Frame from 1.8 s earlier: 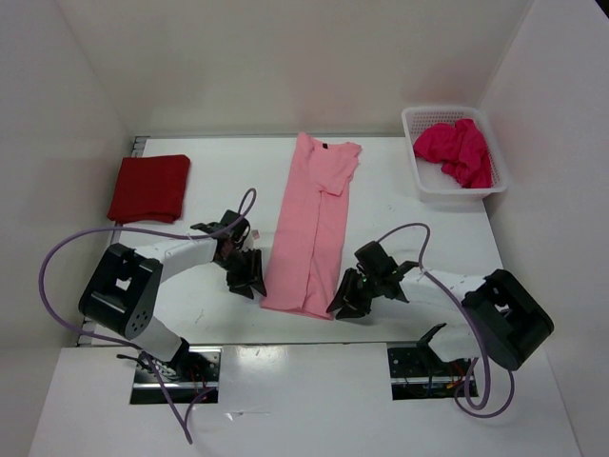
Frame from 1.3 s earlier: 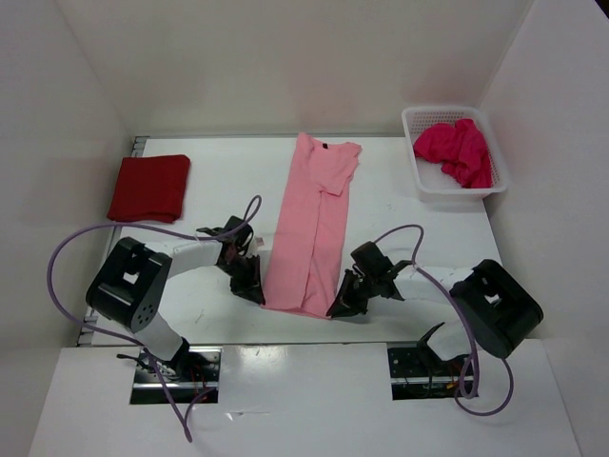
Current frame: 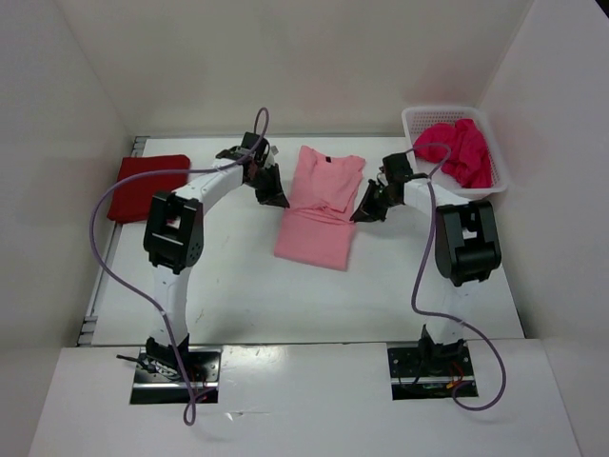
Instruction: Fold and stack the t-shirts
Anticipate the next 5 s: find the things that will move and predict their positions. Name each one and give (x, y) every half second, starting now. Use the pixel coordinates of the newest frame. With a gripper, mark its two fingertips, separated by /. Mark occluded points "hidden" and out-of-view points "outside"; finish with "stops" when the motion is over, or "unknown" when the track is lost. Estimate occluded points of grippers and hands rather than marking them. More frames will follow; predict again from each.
robot's left gripper: (288, 206)/(288, 206) (280, 205)/(285, 203) (289, 245)/(293, 243) (293, 270)/(298, 269) (286, 243)/(294, 239) (273, 247)/(285, 240) (273, 252)/(284, 245) (276, 249)/(282, 245) stops
robot's right gripper: (352, 220)/(352, 220) (350, 204)/(355, 207) (314, 219)/(314, 219) (311, 204)/(311, 204) (324, 199)/(324, 199) (330, 186)/(330, 186) (340, 180)/(341, 181) (335, 200)/(335, 200) (334, 202)/(341, 207) (346, 257)/(357, 265) (343, 253)/(351, 260)

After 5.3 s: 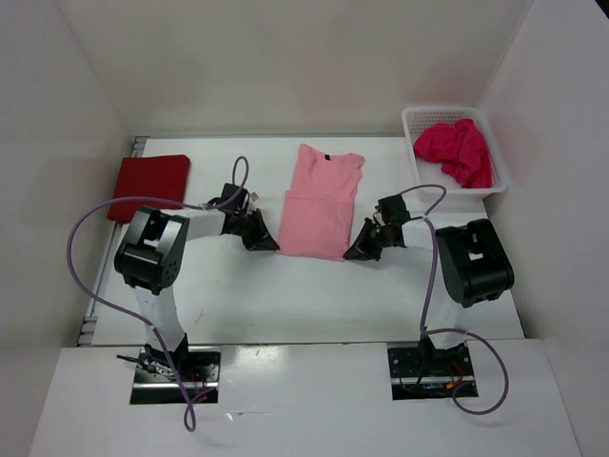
light pink t-shirt: (320, 204) (311, 246) (316, 238) (316, 224) (316, 218) (313, 221) (307, 228) (309, 229) (315, 221) (262, 184) (163, 181)
robot's left gripper: (279, 248)/(279, 248) (261, 278)/(261, 278) (284, 209)/(284, 209) (292, 190)/(292, 190) (284, 182)/(289, 177) (293, 227)/(297, 224) (286, 248)/(294, 241) (260, 239)/(276, 227) (288, 227)/(288, 227) (246, 150)/(246, 150) (164, 218)/(172, 193)
robot's right gripper: (345, 256)/(345, 256) (334, 295)/(334, 295) (352, 224)/(352, 224) (355, 212)/(355, 212) (353, 193)/(355, 195) (340, 201)/(340, 201) (332, 243)/(332, 243) (328, 230)/(340, 237) (329, 220)/(341, 226) (341, 209)/(352, 216) (338, 215)/(349, 223)

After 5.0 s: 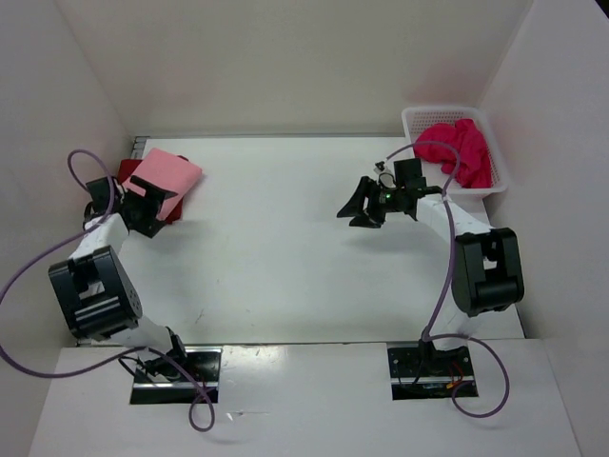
magenta t-shirt: (458, 152) (458, 152) (458, 152) (458, 152) (456, 152) (395, 130) (306, 161) (282, 242) (289, 246) stops
robot's left gripper: (165, 219)/(174, 194) (253, 211)/(260, 205) (294, 243)/(302, 240) (294, 242)/(302, 238) (290, 234)/(298, 229) (276, 203)/(284, 197) (218, 191)/(224, 180) (214, 199)/(222, 189) (253, 211)/(271, 207) (258, 249)/(278, 250) (269, 265)/(269, 265)
robot's right gripper: (338, 215)/(349, 223) (379, 136)/(380, 137) (440, 145)/(454, 157) (440, 141)/(450, 150) (441, 143)/(441, 143) (422, 66)/(422, 66) (353, 60)/(353, 60) (305, 166)/(305, 166) (320, 172)/(322, 173) (341, 268)/(356, 278) (339, 277)/(346, 283)

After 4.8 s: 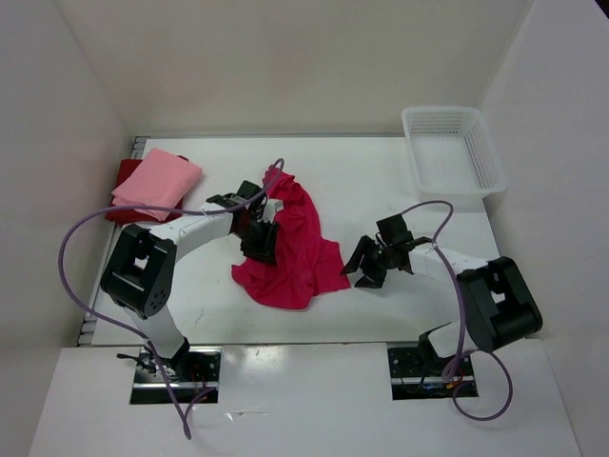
magenta t-shirt: (290, 248) (289, 248) (307, 222) (310, 217) (305, 251) (304, 265) (305, 264) (306, 264) (301, 150) (299, 83) (311, 141)
robot's left gripper: (267, 263)/(275, 264) (264, 245)/(264, 245) (224, 184)/(224, 184) (201, 182)/(211, 174) (207, 227)/(226, 214) (252, 251)/(269, 249) (263, 279)/(277, 281) (270, 288)/(270, 288) (255, 160)/(255, 160) (193, 70)/(195, 70) (192, 210)/(205, 196)
robot's right gripper: (341, 274)/(355, 284) (339, 258)/(339, 258) (333, 134)/(333, 134) (284, 123)/(284, 123) (310, 139)/(310, 139) (323, 141)/(323, 141) (339, 157)/(339, 157) (345, 157)/(345, 157) (346, 98)/(346, 98) (379, 77)/(379, 77) (370, 254)/(375, 257)

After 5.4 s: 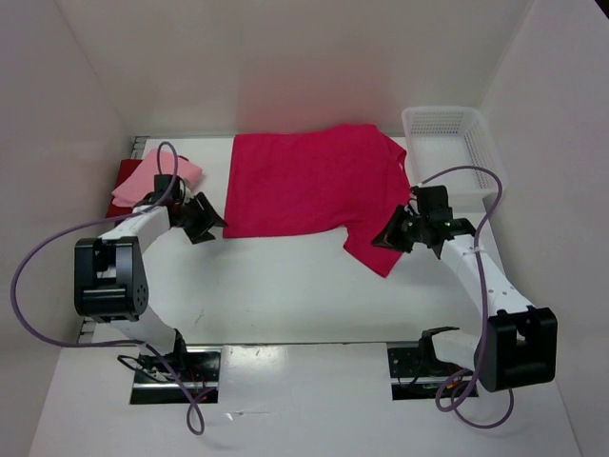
magenta t-shirt: (322, 189) (322, 189) (315, 190) (309, 191) (310, 191) (310, 181) (319, 175) (312, 182) (310, 122) (298, 127) (298, 186)
robot's left gripper: (216, 236)/(228, 226) (226, 240)/(233, 230) (213, 221)/(213, 221) (201, 222)/(201, 222) (206, 226)/(206, 226) (220, 193)/(220, 193) (147, 79)/(147, 79) (184, 123)/(184, 123) (174, 74)/(174, 74) (182, 139)/(182, 139) (203, 251)/(203, 251)
robot's right gripper: (372, 242)/(372, 242) (369, 233)/(369, 233) (371, 256)/(377, 262) (356, 287)/(367, 298) (351, 277)/(355, 282) (369, 204)/(369, 204) (476, 54)/(476, 54) (394, 73)/(394, 73) (415, 33)/(415, 33) (398, 150)/(398, 150) (383, 251)/(383, 251)

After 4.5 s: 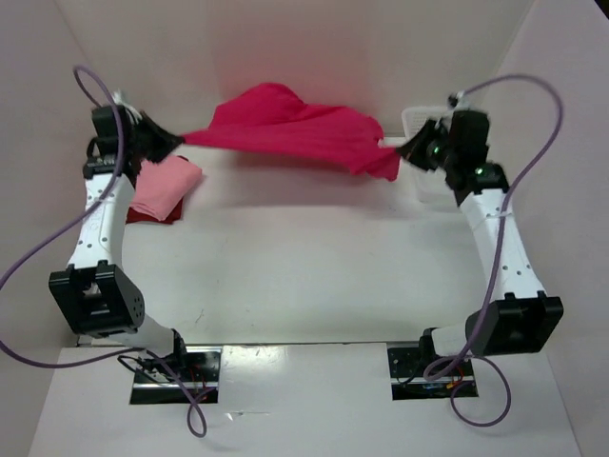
magenta t-shirt: (297, 130) (298, 189) (299, 200) (299, 197) stops
robot's left gripper: (183, 140)/(183, 140) (202, 251)/(202, 251) (199, 248)/(199, 248) (197, 221)/(197, 221) (198, 210)/(198, 210) (189, 216)/(194, 209) (199, 242)/(201, 240) (201, 240)/(201, 240) (193, 239)/(193, 239) stops
robot's right gripper: (397, 151)/(397, 151) (383, 251)/(383, 251) (382, 261)/(382, 261) (376, 200)/(376, 200) (378, 179)/(378, 179) (385, 196)/(385, 196) (381, 215)/(390, 219) (381, 209)/(381, 209) (385, 196)/(389, 198) (376, 217)/(387, 222) (386, 225)/(386, 225)

